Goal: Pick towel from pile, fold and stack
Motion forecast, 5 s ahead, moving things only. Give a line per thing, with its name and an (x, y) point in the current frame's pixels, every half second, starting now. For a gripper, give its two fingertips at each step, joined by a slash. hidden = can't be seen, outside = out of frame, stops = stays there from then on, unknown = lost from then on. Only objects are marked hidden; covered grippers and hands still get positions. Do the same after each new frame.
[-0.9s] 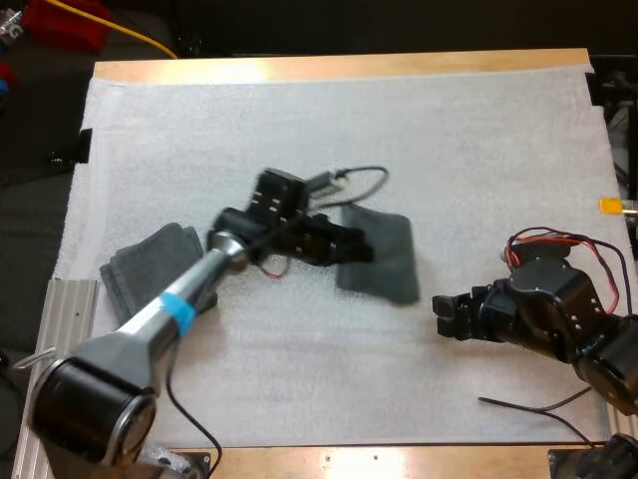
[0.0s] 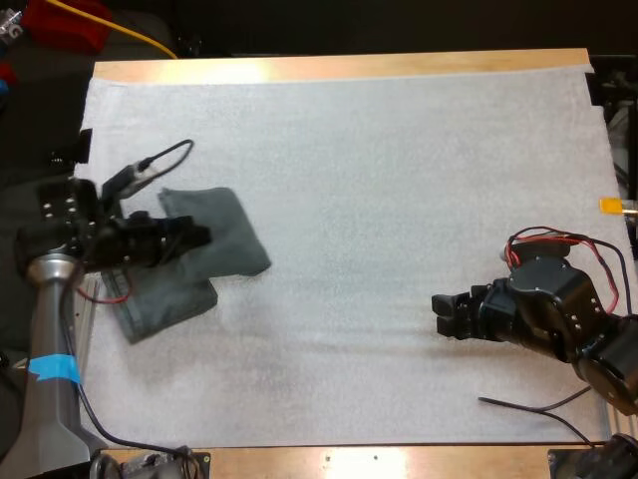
folded dark gray towel: (214, 234) (164, 256) (158, 273) stops
robot's left gripper: (209, 229)/(210, 229) (158, 248)/(159, 247) (130, 285)/(154, 270) (72, 287)/(112, 269) (104, 246)/(143, 231) (147, 237)/(188, 232) (153, 242)/(197, 242) (150, 255)/(197, 258) (114, 297)/(168, 305) (94, 380)/(158, 392) (90, 431)/(154, 444)
robot's right gripper: (437, 300)/(473, 280) (437, 300)/(473, 280) (437, 300)/(473, 280) (437, 300)/(473, 280) (438, 301)/(473, 279) (465, 282)/(504, 263) (539, 271)/(585, 261) (578, 273)/(629, 264) (604, 283)/outside (631, 335)/outside outside

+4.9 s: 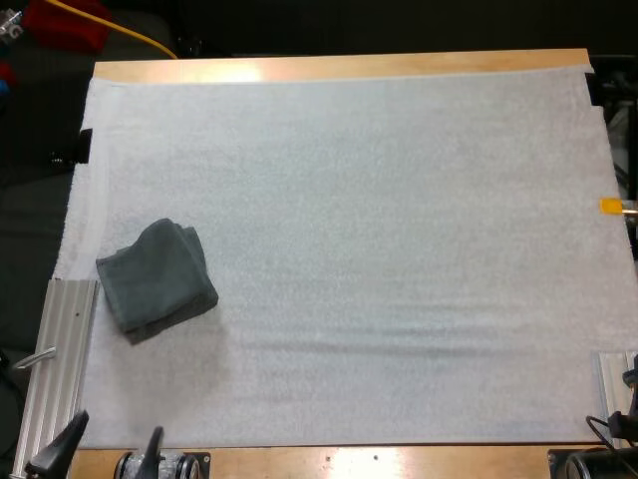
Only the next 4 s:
robot's left gripper: (84, 423)/(150, 437) (103, 406)/(165, 418) (125, 353)/(183, 363) (143, 348)/(197, 356) stops
robot's right gripper: outside outside (609, 338)/outside (595, 342)/outside (588, 345)/outside (588, 345)/outside (597, 344)/outside stops

